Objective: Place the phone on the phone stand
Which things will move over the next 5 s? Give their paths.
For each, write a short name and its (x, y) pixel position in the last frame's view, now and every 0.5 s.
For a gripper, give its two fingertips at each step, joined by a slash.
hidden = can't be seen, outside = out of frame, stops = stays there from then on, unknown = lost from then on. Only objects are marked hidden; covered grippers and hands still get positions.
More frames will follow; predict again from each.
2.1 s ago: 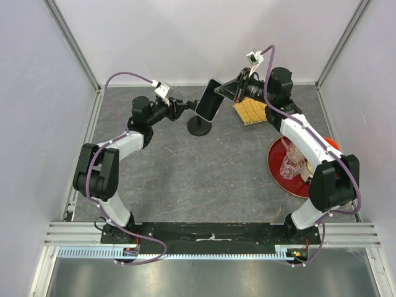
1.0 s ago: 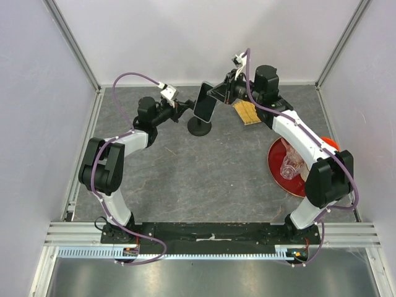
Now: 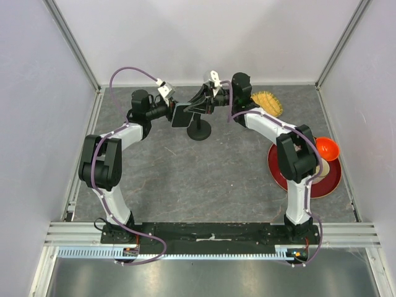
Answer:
black phone: (183, 115) (185, 111) (186, 110) (185, 109) (186, 112) (188, 113) (193, 113) (199, 114) (192, 116) (189, 116) (188, 115)
robot's left gripper: (188, 108)/(188, 108) (188, 108)/(188, 108) (188, 108)/(188, 108) (189, 108)/(189, 108) (189, 108)/(189, 108) (191, 108)/(191, 108) (191, 108)/(191, 108) (188, 109)/(188, 109) (181, 111)/(181, 111) (178, 111)/(178, 111) (170, 114)/(175, 114)
robot's right gripper: (184, 109)/(184, 107) (187, 103)/(186, 101) (184, 99)/(184, 97) (185, 103)/(185, 101) (186, 106)/(185, 104) (189, 107)/(189, 105) (197, 107)/(197, 106) (200, 106)/(202, 105) (194, 107)/(196, 106) (193, 106)/(194, 105) (190, 108)/(192, 106)

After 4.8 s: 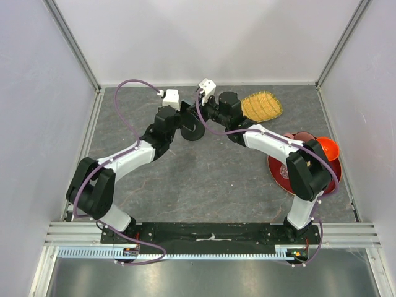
black phone: (188, 116) (189, 114) (206, 101) (210, 101) (216, 101) (217, 102) (217, 102) (220, 111) (232, 140) (249, 173) (271, 166)
black phone stand with round base: (192, 125) (190, 125) (210, 113) (212, 113) (215, 114) (216, 114) (216, 114) (220, 123) (231, 153) (248, 186) (264, 179)
robot's left gripper: (174, 112)/(176, 112) (163, 117)/(170, 117) (154, 124)/(163, 123) (167, 127)/(173, 127) (174, 127)/(180, 127) (187, 129)/(193, 130) (185, 125)/(190, 127) (185, 124)/(190, 127) (188, 131)/(191, 134) (193, 151)/(193, 154) (190, 154)/(190, 157)
robot's right gripper: (191, 107)/(193, 105) (192, 105)/(193, 104) (208, 94)/(211, 92) (215, 97)/(226, 91) (223, 98)/(234, 90) (224, 101)/(238, 91) (219, 97)/(225, 91) (219, 98)/(220, 97) (232, 136)/(233, 134) (248, 167)/(248, 165) (277, 157)/(279, 157)

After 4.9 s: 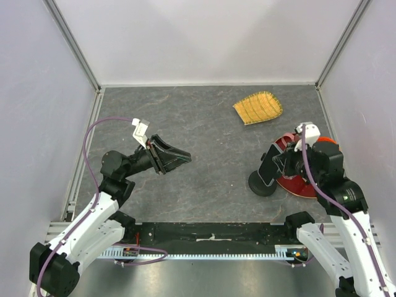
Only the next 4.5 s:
black phone: (270, 165) (280, 173) (278, 175) (274, 179) (272, 182) stops
black phone stand with round base: (263, 178) (273, 190) stops
robot's left gripper: (190, 154)/(190, 157) (191, 153)/(191, 156) (192, 153)/(192, 155) (192, 153)/(193, 155) (192, 153)/(193, 155) (223, 184)/(224, 186) (239, 188)/(240, 190) (257, 191)/(258, 191) (252, 190)/(254, 190) (229, 172)/(230, 175)
robot's right gripper: (275, 157)/(277, 156) (288, 164)/(290, 165) (283, 167)/(286, 168) (274, 172)/(285, 174) (266, 174)/(282, 173) (270, 166)/(284, 166) (274, 167)/(278, 167) (283, 172)/(283, 172) (278, 170)/(288, 171) (288, 152)/(310, 153)

